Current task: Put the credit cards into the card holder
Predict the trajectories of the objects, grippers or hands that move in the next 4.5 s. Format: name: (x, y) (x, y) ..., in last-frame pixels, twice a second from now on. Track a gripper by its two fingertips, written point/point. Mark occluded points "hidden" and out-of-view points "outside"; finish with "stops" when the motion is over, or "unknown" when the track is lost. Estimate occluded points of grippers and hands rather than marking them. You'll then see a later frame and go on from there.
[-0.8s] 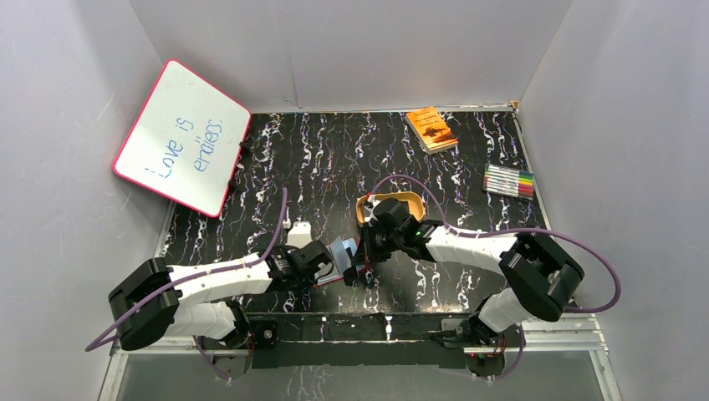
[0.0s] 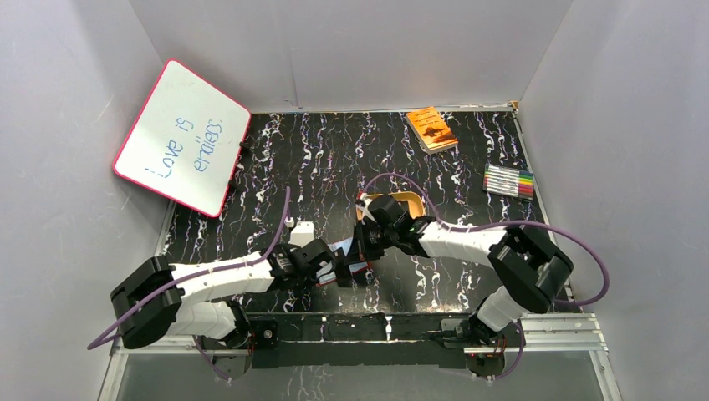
robot's left gripper: (308, 276)/(311, 276) (307, 273)/(311, 273) (309, 264)/(313, 264) (303, 266)/(306, 265) (310, 260)/(313, 259) stops
robot's right gripper: (346, 261)/(346, 261) (343, 263)/(343, 263) (362, 250)/(362, 250) (361, 250)/(361, 250) (359, 246)/(359, 246) (359, 248)/(359, 248) stops

